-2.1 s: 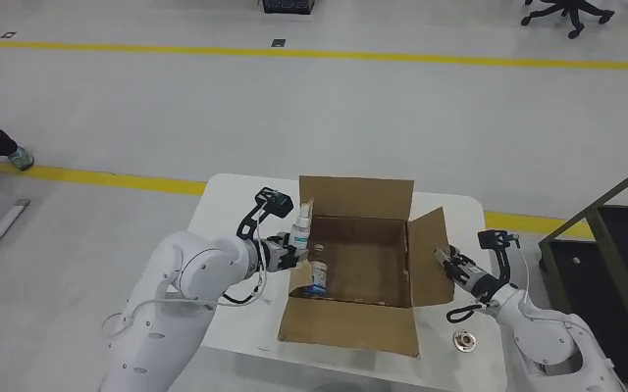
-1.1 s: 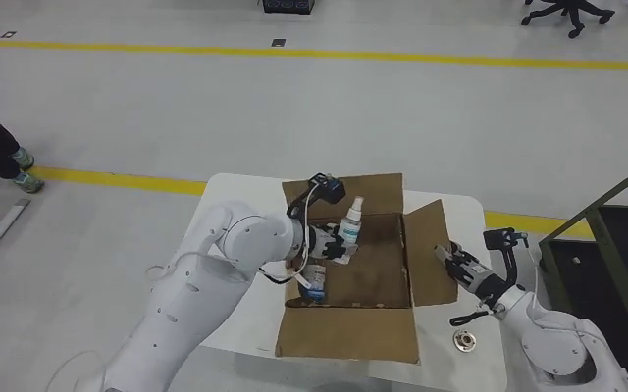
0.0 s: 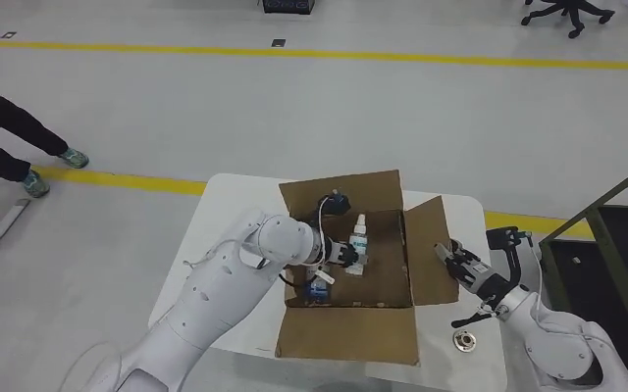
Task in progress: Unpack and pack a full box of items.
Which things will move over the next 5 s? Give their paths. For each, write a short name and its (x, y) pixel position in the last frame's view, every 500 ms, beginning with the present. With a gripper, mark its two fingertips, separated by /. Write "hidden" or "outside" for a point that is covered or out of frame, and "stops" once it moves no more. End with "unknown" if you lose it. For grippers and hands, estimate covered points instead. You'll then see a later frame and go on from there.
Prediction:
cardboard box: (356, 266) (357, 266) (357, 266) (354, 263) (354, 261) (359, 259) (367, 259) (373, 259) stops
white spray bottle: (358, 246) (352, 250) (350, 257) (346, 265) (337, 265) (340, 272) (344, 274) (362, 274) (362, 274) (358, 274) (355, 273)
clear bottle with blue label: (318, 278) (319, 278) (319, 278) (318, 277) (320, 275) (324, 272) (325, 270) (331, 270) stops
robot's left gripper: (352, 257)/(365, 260) (344, 264)/(357, 264) (344, 266)/(357, 266) (340, 273)/(353, 271) (332, 273)/(346, 271) (316, 270)/(359, 262) (319, 255)/(364, 248) (329, 247)/(375, 249) (307, 250)/(356, 255) (304, 249)/(352, 253) (304, 249)/(352, 252)
robot's right gripper: (433, 246)/(433, 245) (433, 246)/(433, 245) (434, 247)/(434, 247) (434, 244)/(434, 244) (432, 240)/(432, 240) (435, 238)/(435, 238) (441, 238)/(449, 238) (466, 232)/(519, 219) (484, 255)/(513, 239) (497, 259)/(498, 259) (486, 303)/(487, 303)

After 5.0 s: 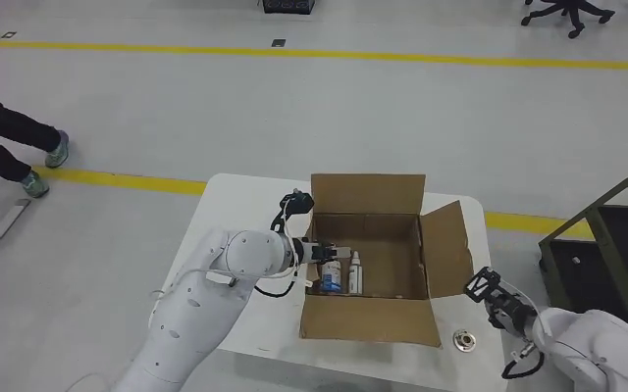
robot's right gripper: (486, 303)/(487, 303) (480, 338)/(480, 337) (471, 342)/(471, 342) (470, 349)/(475, 342) (462, 351)/(475, 336) stops

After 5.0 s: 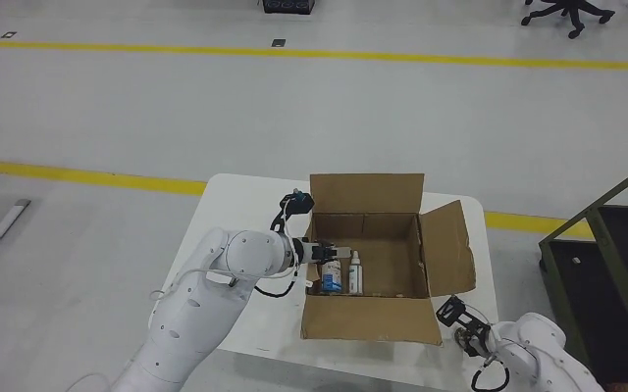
round metal flange: (465, 337) (464, 338) (464, 338) (463, 338) (463, 338) (468, 335) (472, 328) (464, 323) (454, 316) (442, 305) (429, 284)
robot's left gripper: (304, 249)/(352, 252) (304, 249)/(352, 252) (304, 249)/(352, 252) (304, 249)/(352, 252) (304, 249)/(352, 252) (304, 249)/(352, 252) (304, 249)/(352, 252) (297, 243)/(347, 248) (275, 239)/(327, 242) (271, 241)/(321, 241) (271, 241)/(321, 241)
robot's right gripper: (461, 348)/(475, 333) (463, 346)/(477, 332) (461, 346)/(475, 331) (460, 347)/(474, 332) (462, 345)/(470, 336) (465, 341)/(472, 333) (476, 331)/(483, 322) (469, 330)/(475, 319) (453, 321)/(458, 310) (446, 319)/(450, 308) (431, 295)/(436, 285)

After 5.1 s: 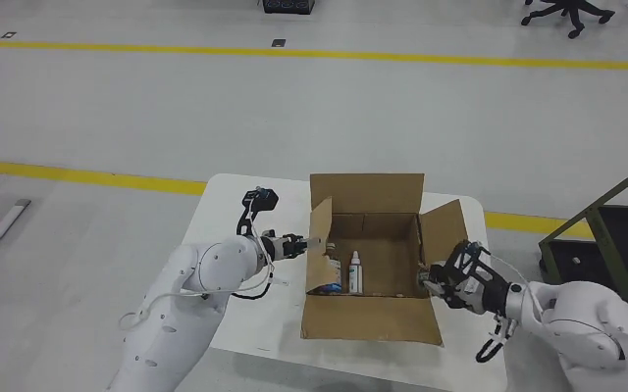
round metal flange: (427, 280) (387, 258) (380, 253) (376, 256) (371, 259) stops
robot's left gripper: (271, 241)/(321, 241) (271, 241)/(321, 241) (271, 241)/(321, 241) (271, 241)/(321, 241) (271, 241)/(321, 241) (271, 241)/(321, 241) (271, 241)/(321, 241) (271, 241)/(321, 241) (271, 241)/(321, 241) (268, 231)/(318, 234) (281, 233)/(333, 243)
robot's right gripper: (423, 284)/(429, 275) (385, 261)/(391, 254) (378, 256)/(384, 250) (372, 258)/(379, 253) (366, 259)/(373, 255) (359, 263)/(375, 255) (347, 250)/(369, 237) (378, 224)/(378, 224) (393, 222)/(393, 221) (430, 200)/(430, 199) (520, 203)/(521, 203)

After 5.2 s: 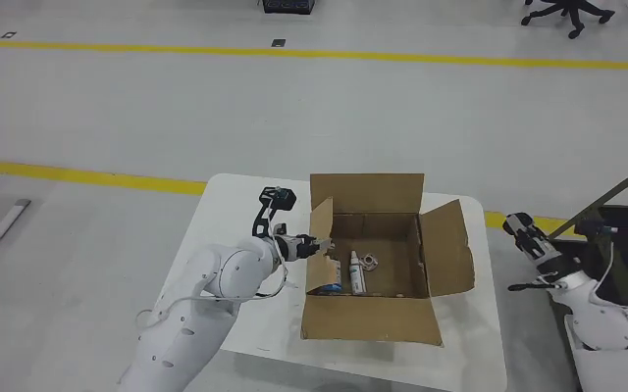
robot's left gripper: (281, 233)/(333, 243) (281, 233)/(333, 243) (281, 233)/(333, 243) (281, 233)/(333, 243) (287, 232)/(322, 238) (324, 243)/(324, 243) (337, 256)/(337, 256) (331, 251)/(334, 252) (294, 229)/(342, 248) (266, 233)/(318, 251) (247, 242)/(298, 261)
robot's right gripper: (507, 215)/(507, 215) (444, 226)/(444, 226) (401, 245)/(401, 245) (401, 243)/(401, 243) (403, 243)/(403, 243) (403, 241)/(403, 241) (401, 243)/(401, 243) (397, 238)/(397, 238) (446, 193)/(447, 193) (424, 181)/(424, 181) (435, 179)/(435, 179)

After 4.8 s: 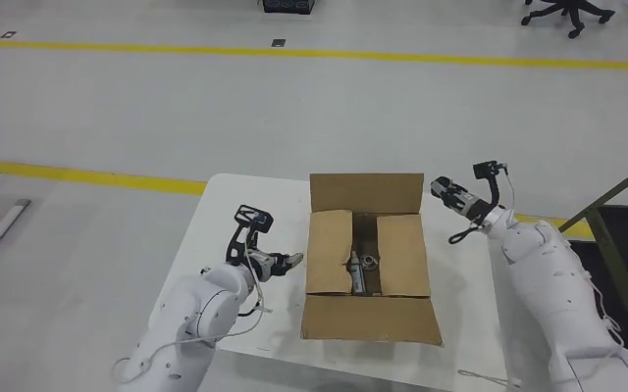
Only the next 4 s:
cardboard box: (369, 258) (368, 259) (365, 266) (363, 272) (363, 272) (363, 272) (363, 269) stops
robot's left gripper: (252, 239)/(304, 258) (245, 241)/(297, 258) (235, 251)/(287, 264) (237, 269)/(283, 301) (239, 269)/(283, 305) (287, 280)/(305, 340) (307, 286)/(318, 349) (324, 298)/(329, 314) (325, 298)/(325, 298)
robot's right gripper: (430, 184)/(430, 184) (416, 176)/(416, 176) (399, 199)/(400, 199) (391, 223)/(391, 223) (389, 225)/(389, 225) (388, 224)/(388, 223) (385, 227)/(385, 227) (385, 229)/(385, 229) (402, 228)/(402, 227)

